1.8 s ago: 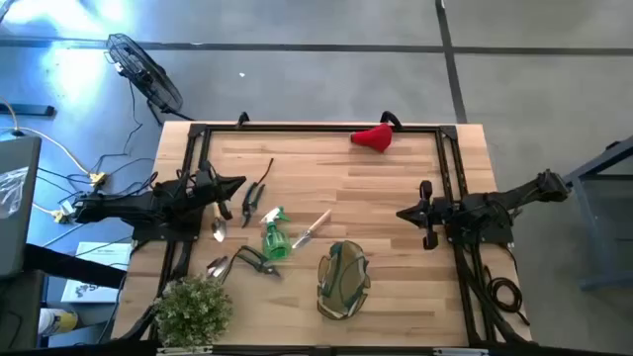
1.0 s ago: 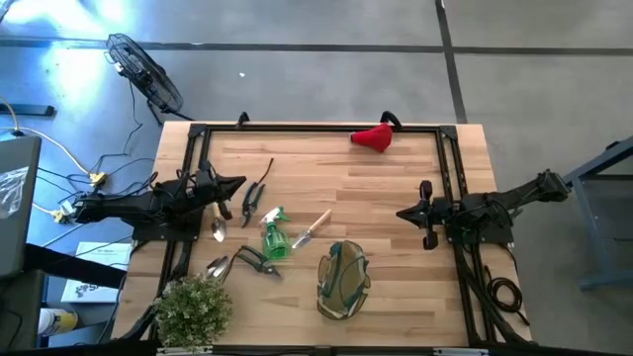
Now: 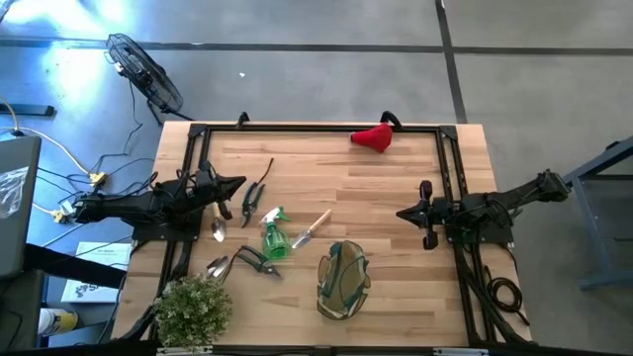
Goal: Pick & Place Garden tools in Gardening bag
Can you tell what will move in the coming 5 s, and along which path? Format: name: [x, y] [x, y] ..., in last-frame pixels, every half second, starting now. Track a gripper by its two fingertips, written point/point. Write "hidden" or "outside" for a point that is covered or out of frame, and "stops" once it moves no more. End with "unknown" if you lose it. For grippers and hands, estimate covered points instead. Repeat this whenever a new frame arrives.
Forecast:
robot's left gripper: [247, 180]/[247, 180] [247, 180]/[247, 180] [248, 182]/[248, 182] [249, 186]/[249, 186] [249, 186]/[249, 186] [247, 181]/[248, 187] [249, 175]/[252, 187] [250, 182]/[250, 198] [256, 189]/[251, 203] [264, 204]/[255, 214] [273, 216]/[262, 223]
robot's right gripper: [396, 214]/[396, 214] [396, 214]/[396, 214] [396, 214]/[396, 213] [398, 219]/[398, 219] [405, 210]/[405, 210] [405, 205]/[403, 192] [405, 201]/[406, 182] [384, 198]/[388, 180] [382, 204]/[384, 186] [381, 209]/[381, 192] [380, 210]/[380, 193]

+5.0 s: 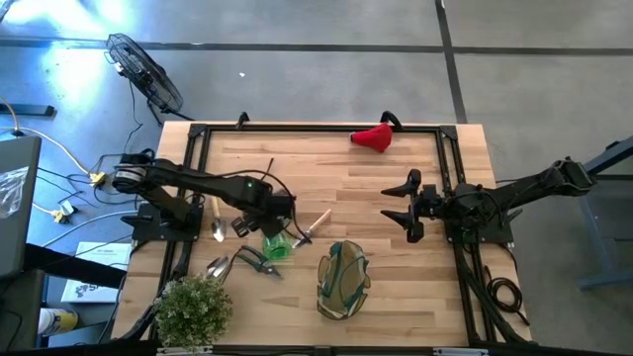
green spray bottle: [275, 236] [278, 237] [280, 239] [281, 240] [281, 231] [278, 194] [282, 189] [288, 208] [271, 234] [255, 260] [261, 267]
narrow wooden-handled trowel: [312, 229] [312, 229] [312, 229] [313, 229] [314, 227] [321, 219] stops
robot's left gripper: [273, 216]/[262, 223] [276, 229]/[264, 235] [281, 234]/[269, 240] [281, 235]/[271, 241] [281, 226]/[274, 230] [271, 184]/[264, 189] [284, 170]/[277, 172] [295, 188]/[288, 188] [322, 208]/[315, 207] [296, 260]/[294, 266] [304, 272]/[301, 277]
robot's right gripper: [380, 210]/[380, 193] [379, 212]/[379, 195] [378, 213]/[378, 196] [378, 212]/[379, 195] [377, 209]/[379, 193] [377, 210]/[379, 193] [378, 212]/[378, 196] [380, 221]/[377, 206] [387, 233]/[377, 214] [378, 243]/[368, 222] [369, 248]/[358, 226]

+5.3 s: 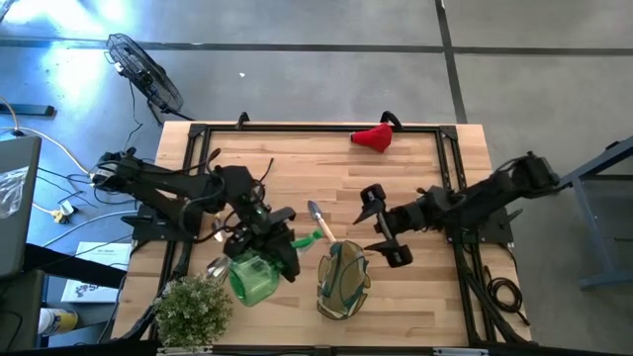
green spray bottle: [266, 269] [268, 273] [271, 271] [278, 264] [288, 250] [288, 249] [291, 253] [299, 257] [300, 256] [299, 259] [299, 263]
robot's left gripper: [298, 276]/[294, 282] [300, 284]/[295, 289] [303, 282]/[297, 288] [314, 274]/[308, 280] [320, 257]/[314, 263] [315, 258]/[310, 264] [321, 256]/[315, 262] [327, 260]/[321, 265] [326, 261]/[320, 266] [326, 261]/[320, 267] [332, 254]/[321, 265]
robot's right gripper: [362, 248]/[353, 225] [343, 254]/[332, 232] [345, 266]/[330, 247] [371, 293]/[351, 275] [350, 266]/[337, 245] [337, 249]/[329, 228] [332, 238]/[325, 219] [325, 246]/[318, 226] [324, 249]/[322, 242] [326, 252]/[324, 248] [325, 253]/[324, 249]

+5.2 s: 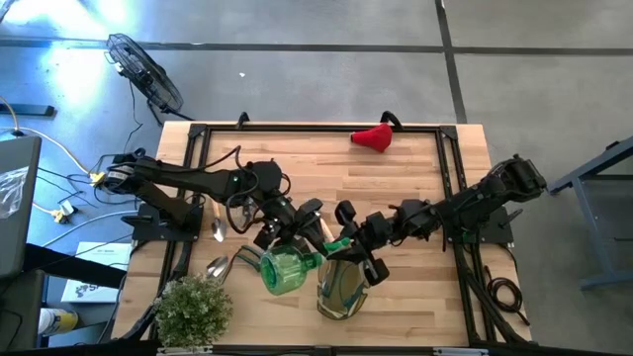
green spray bottle: [299, 264] [299, 262] [301, 275] [313, 273] [328, 267] [342, 261] [349, 262] [357, 262] [365, 252] [361, 245] [355, 246]
green and khaki gardening bag: [342, 280] [342, 280] [342, 280] [342, 280] [342, 280] [342, 280] [343, 280] [344, 280] [355, 269] [355, 259] [351, 256]
robot's left gripper: [329, 252]/[318, 263] [328, 241]/[317, 254] [337, 222]/[327, 238] [313, 165]/[312, 181] [288, 165]/[287, 181] [273, 166]/[272, 182] [269, 169]/[269, 186] stops
robot's right gripper: [325, 257]/[323, 253] [326, 259]/[325, 255] [328, 262]/[326, 259] [345, 266]/[344, 262] [361, 273]/[360, 270] [366, 261]/[366, 258] [373, 265]/[373, 262] [383, 262]/[384, 259] [385, 254]/[386, 251] [374, 238]/[375, 236] [372, 239]/[373, 238]

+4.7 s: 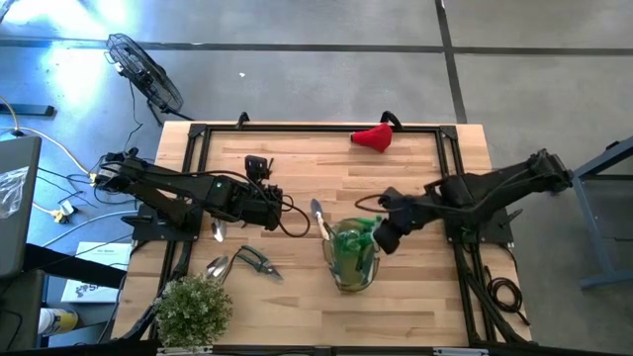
green and khaki gardening bag: [352, 255] [350, 257] [362, 253] [363, 249] [365, 248] [364, 245] stops
robot's right gripper: [374, 234]/[376, 232] [369, 237]/[371, 236] [375, 234]/[377, 232] [372, 226]/[374, 225] [372, 229]/[375, 227] [370, 221]/[373, 219] [370, 220]/[373, 218] [366, 213]/[373, 208] [355, 209]/[364, 201] [360, 210]/[367, 204] [355, 201]/[360, 196]

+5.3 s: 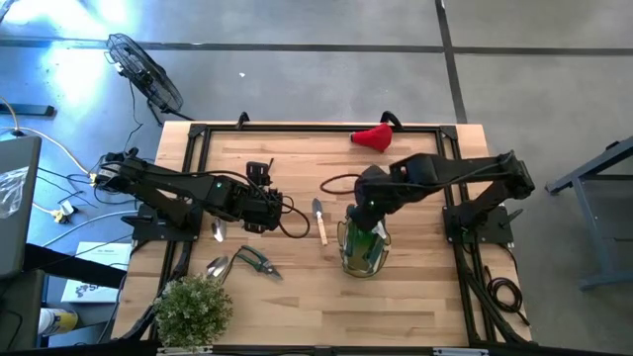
robot's right gripper: [369, 210]/[373, 206] [380, 223]/[384, 220] [385, 226]/[388, 224] [381, 224]/[381, 224] [373, 223]/[373, 223] [368, 230]/[369, 230] [365, 235]/[365, 235] [372, 226]/[372, 225] [365, 207]/[365, 207] [374, 225]/[374, 225] [365, 224]/[366, 224]

